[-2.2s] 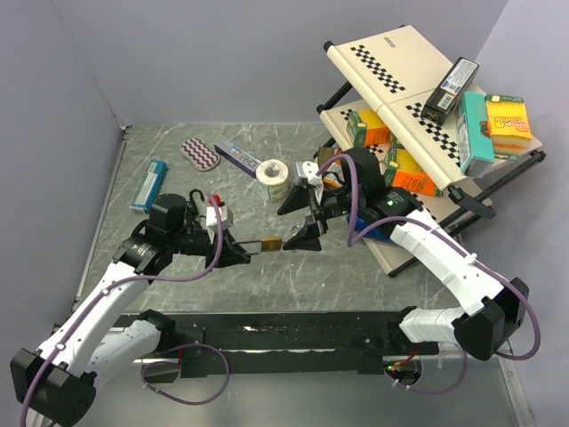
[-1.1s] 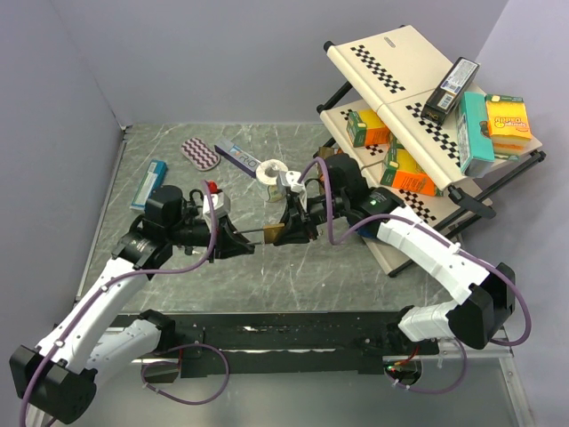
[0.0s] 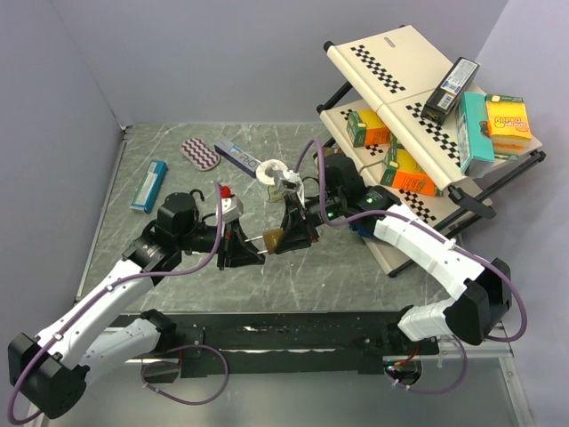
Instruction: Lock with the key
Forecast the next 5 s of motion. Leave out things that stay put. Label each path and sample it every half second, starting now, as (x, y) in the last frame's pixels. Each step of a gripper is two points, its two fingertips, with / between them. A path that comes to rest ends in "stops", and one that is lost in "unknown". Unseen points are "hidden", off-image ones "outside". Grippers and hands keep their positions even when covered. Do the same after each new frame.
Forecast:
large brass padlock: (265, 242) (265, 245) (255, 234) (252, 238) (252, 241) (241, 236) (228, 219) (225, 213) (224, 216) (224, 224) (226, 231)
silver keys: hidden hidden (277, 227) (277, 235) (277, 242) (280, 230) (273, 230) (270, 234) (273, 236) stops
robot's left gripper: (267, 260)/(267, 261) (266, 261)/(266, 262) (254, 248)/(254, 249) (248, 250)/(248, 251) (247, 251)/(247, 253) (236, 247)/(237, 248) (222, 230)/(222, 231) (222, 227)/(222, 228) (222, 230)/(222, 231) (220, 239)/(221, 240) (221, 244)/(221, 245)
robot's right gripper: (271, 251)/(270, 247) (272, 254)/(271, 249) (283, 250)/(280, 233) (282, 242)/(280, 223) (274, 237)/(274, 236) (281, 226)/(281, 226) (274, 226)/(274, 226) (271, 231)/(271, 231) (275, 233)/(275, 233) (267, 232)/(277, 221) (260, 232)/(263, 214)

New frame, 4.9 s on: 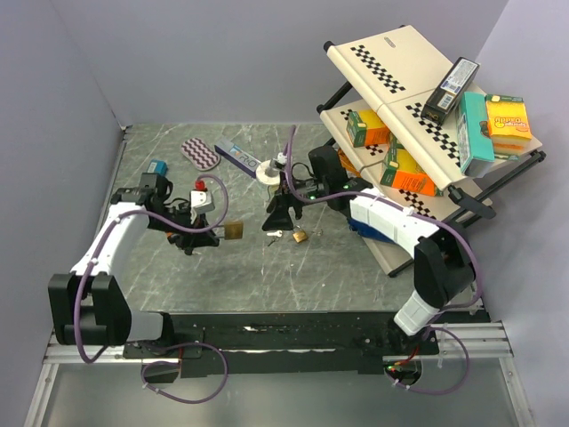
large brass padlock: (225, 230) (229, 232) (232, 234) (237, 226) (249, 198) (235, 200) (227, 204) (226, 208) (224, 215) (225, 224) (239, 232)
robot's left gripper: (219, 242)/(219, 243) (227, 244)/(227, 245) (228, 245)/(228, 246) (215, 214)/(221, 230) (197, 195)/(212, 178) (221, 206)/(233, 182) (226, 214)/(237, 188) (229, 217)/(237, 194) (231, 217)/(237, 199) (225, 231)/(237, 218) (237, 233)/(254, 227)
robot's right gripper: (262, 228)/(266, 211) (248, 241)/(249, 223) (242, 240)/(242, 230) (246, 228)/(246, 225) (257, 202)/(260, 201) (238, 203)/(241, 202) (233, 209)/(237, 208) (232, 211)/(235, 210) (232, 212)/(236, 211) (246, 224)/(266, 215) (273, 226)/(292, 214)

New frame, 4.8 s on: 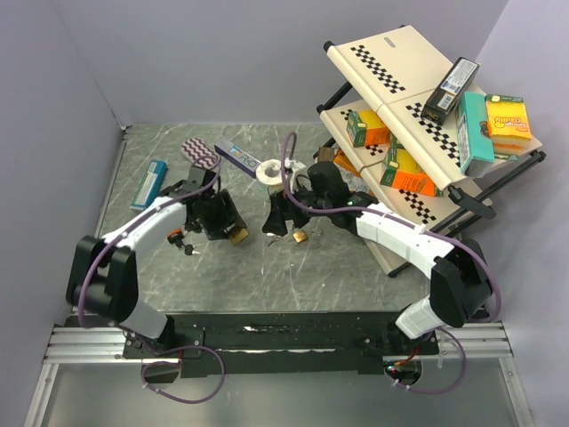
large brass padlock: (234, 230) (243, 235) (249, 231) stops
orange padlock: (174, 235) (174, 235) hidden hidden (174, 235) (174, 235) (174, 235) (174, 235) (172, 234) (173, 221) (199, 179)
black-headed keys: (188, 249) (188, 249) (188, 249) (188, 249) (188, 249) (188, 249) (188, 249) (188, 249) (187, 249) (186, 237) (209, 197)
robot's left gripper: (230, 236)/(245, 226) (238, 240)/(255, 236) (242, 239)/(259, 235) (241, 239)/(260, 235) (231, 229)/(259, 224) (168, 178)/(197, 181) (153, 218)/(180, 206) (156, 238)/(178, 223) (162, 240)/(178, 231) (165, 225)/(175, 218) (202, 179)/(211, 173)
robot's right gripper: (264, 229)/(282, 218) (276, 225)/(294, 214) (278, 225)/(297, 214) (279, 224)/(297, 213) (277, 219)/(295, 207) (275, 199)/(293, 183) (275, 203)/(293, 190) (273, 210)/(292, 201) (273, 211)/(292, 202) (270, 214)/(286, 206) (248, 188)/(263, 178)

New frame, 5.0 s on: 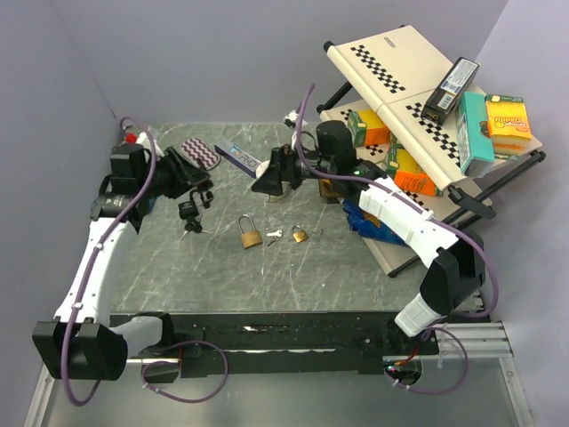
orange padlock: (197, 180) (216, 171) (223, 170) (224, 172) (252, 195) (260, 216) (257, 236) (258, 236) (261, 231) (263, 236) (264, 239)
black-headed keys: (207, 197) (229, 195) (236, 195) (237, 197) (272, 216) (285, 231) (284, 247) (284, 250) (289, 246) (289, 251) (288, 254)
robot's left gripper: (199, 181)/(208, 174) (222, 172)/(228, 163) (223, 172)/(228, 162) (222, 177)/(228, 165) (204, 182)/(222, 182) (226, 209)/(231, 227) (238, 217)/(241, 231) (243, 230)/(244, 232) (247, 230)/(247, 230) (254, 236)/(254, 237) (252, 236)/(252, 237)
robot's right gripper: (251, 188)/(266, 179) (223, 186)/(245, 175) (221, 177)/(238, 169) (221, 179)/(227, 176) (260, 205)/(264, 202) (266, 227)/(264, 221) (264, 246)/(262, 239) (264, 247)/(262, 240) (266, 240)/(265, 232) (267, 248)/(264, 240) (268, 251)/(265, 243)

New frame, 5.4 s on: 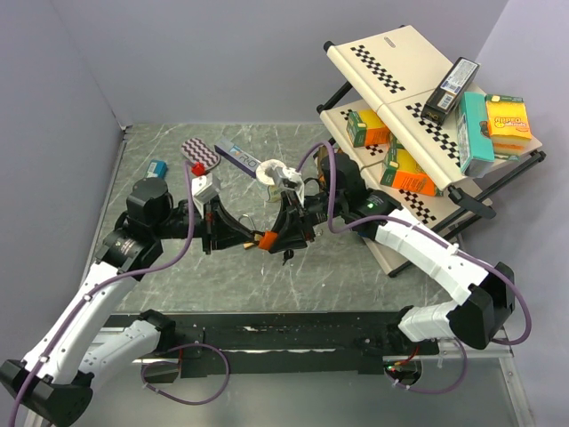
orange padlock: (264, 239) (265, 242) (263, 240) (256, 233) (250, 228) (248, 229) (239, 211) (229, 194) (227, 192) stops
black-headed keys: (287, 254) (289, 259) (285, 257) (276, 246) (270, 244) (269, 248) (259, 231) (248, 214) (243, 213) stops
robot's left gripper: (256, 237)/(256, 237) (261, 242)/(261, 242) (253, 231)/(253, 231) (239, 223)/(239, 224) (239, 224)/(239, 224) (239, 224)/(239, 224) (223, 197)/(236, 193) (222, 197)/(233, 183) (226, 197)/(232, 189) stops
robot's right gripper: (267, 250)/(264, 242) (267, 253)/(266, 247) (264, 247)/(263, 240) (274, 240)/(271, 223) (264, 246)/(260, 226) (254, 238)/(253, 233) (246, 215)/(248, 210) (233, 201)/(237, 196) (227, 200)/(232, 195) (225, 203)/(233, 195) (234, 211)/(239, 204)

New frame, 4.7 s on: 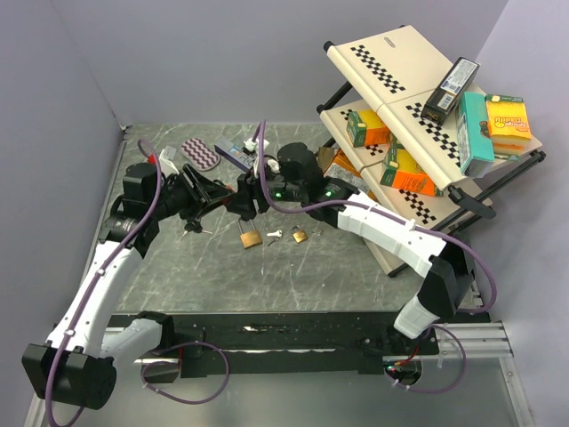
orange padlock: (224, 194) (224, 195) (203, 188) (177, 207) (179, 228) (186, 225) (187, 212) (192, 237) (194, 247) (192, 243) (192, 241)
black-headed keys: (243, 213) (240, 214) (237, 223) (231, 223) (227, 231) (226, 232) (224, 235) (220, 239) (218, 241) (215, 245) (212, 249)
black padlock with keys: (190, 210) (190, 210) (190, 210) (190, 210) (191, 210) (192, 206) (189, 188) stops
robot's left gripper: (225, 199)/(232, 191) (225, 200)/(231, 192) (203, 191)/(209, 182) (173, 206)/(185, 201) (175, 233)/(187, 228) (184, 225)/(194, 220) (182, 214)/(192, 209) (190, 240)/(201, 237) (190, 249)/(201, 246) (186, 244)/(198, 242) (175, 226)/(202, 221)
robot's right gripper: (227, 208)/(237, 196) (236, 211)/(238, 208) (240, 218)/(240, 218) (232, 220)/(232, 220) (226, 227)/(226, 227) (224, 228)/(224, 228) (222, 230)/(222, 230) (218, 238)/(218, 238) (218, 239)/(218, 239) (214, 240)/(221, 238) (211, 237)/(224, 231)

